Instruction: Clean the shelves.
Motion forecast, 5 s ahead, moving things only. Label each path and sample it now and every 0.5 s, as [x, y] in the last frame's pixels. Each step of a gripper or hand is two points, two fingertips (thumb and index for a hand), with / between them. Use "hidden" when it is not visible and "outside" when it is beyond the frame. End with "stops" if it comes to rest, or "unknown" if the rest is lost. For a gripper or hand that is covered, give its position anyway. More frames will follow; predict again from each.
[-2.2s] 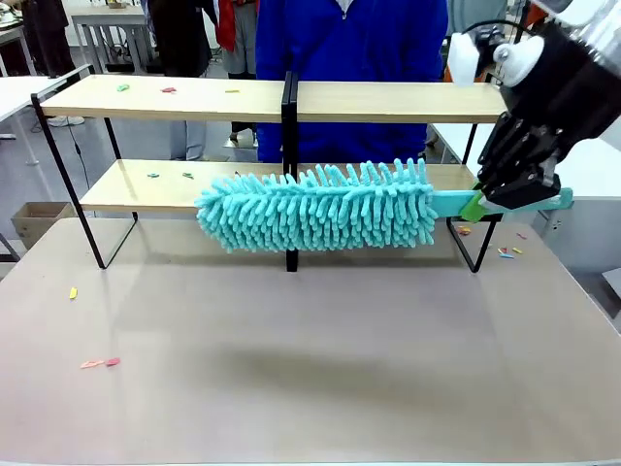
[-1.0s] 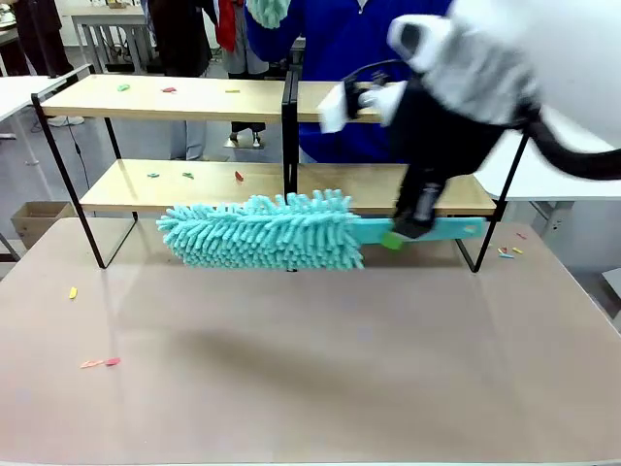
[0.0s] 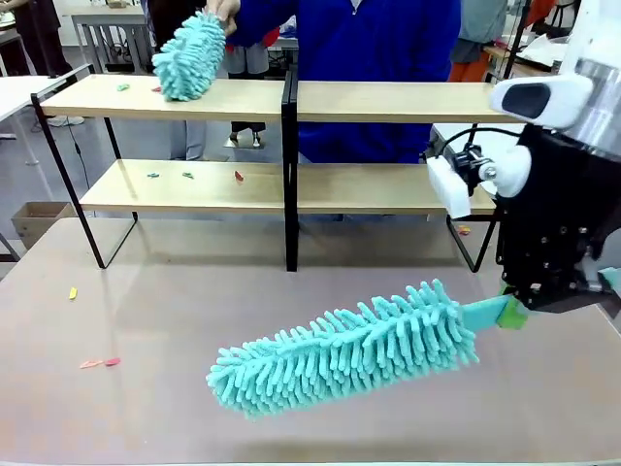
turquoise microfiber duster: [383, 343] [310, 266] [260, 227] [253, 202] [241, 170] [237, 173] [233, 176] [212, 175] [181, 172] [152, 169] [125, 165]
turquoise microfiber duster: [192, 53] [126, 52] [101, 51] [103, 51] [105, 51] hidden hidden hidden hidden hidden hidden
light green paper scrap: [123, 87] hidden hidden [127, 179] [127, 179] [127, 179] [127, 179] [127, 179] [127, 179] [125, 194] [122, 221]
red paper scrap: [158, 89] hidden hidden [68, 255] stops
human hand: [221, 17]/[207, 16] [175, 16]/[164, 16] [159, 16]/[147, 16] [160, 16]/[149, 16] [162, 16]/[151, 16] outside outside outside outside outside outside
robot's right gripper: [487, 325]/[491, 333] [421, 269]/[420, 276] [343, 252]/[339, 258] [302, 232]/[296, 237] [296, 225]/[289, 228] [290, 239]/[283, 241] [264, 235]/[257, 237] [237, 225]/[231, 226] [212, 217]/[205, 219] [184, 212]/[178, 215] [137, 216]/[130, 219]

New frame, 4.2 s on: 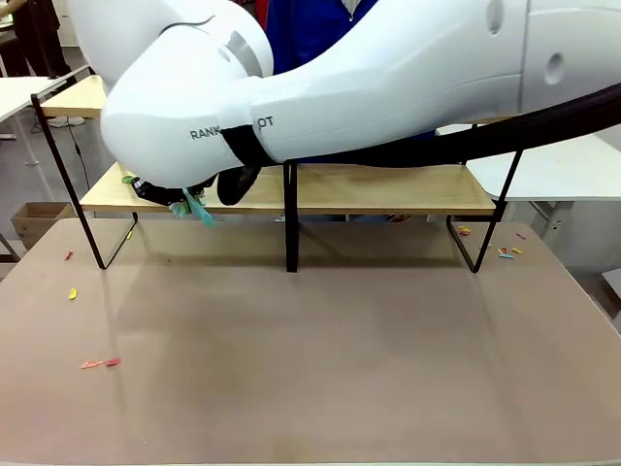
turquoise microfiber duster: [169, 171] [141, 167] [114, 163] [104, 163] [183, 185] [281, 223] [329, 241] [443, 133] hidden hidden hidden
light green paper scrap: [127, 179] [124, 205] [120, 231] [117, 252] stops
robot's right gripper: [201, 217]/[194, 219] [168, 213]/[162, 216] [136, 208]/[129, 210] [153, 194]/[146, 196] [235, 214]/[229, 215] [374, 256]/[371, 258] [403, 279]/[401, 281] [504, 200]/[504, 201] outside outside outside

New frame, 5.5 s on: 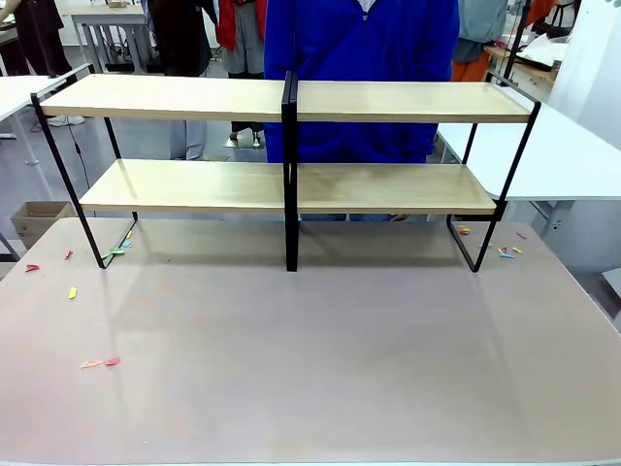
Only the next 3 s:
turquoise microfiber duster: hidden [585, 17] [519, 309] [485, 337] [475, 344] [466, 352] [456, 359]
robot's left gripper: outside [19, 107]/outside [119, 210]/[108, 224] [92, 266]/[100, 306] [93, 264]/[92, 299] stops
robot's right gripper: outside outside outside [603, 385]/[605, 385] [571, 346]/[576, 344] [590, 300]/[592, 293] [601, 226]/[617, 200]

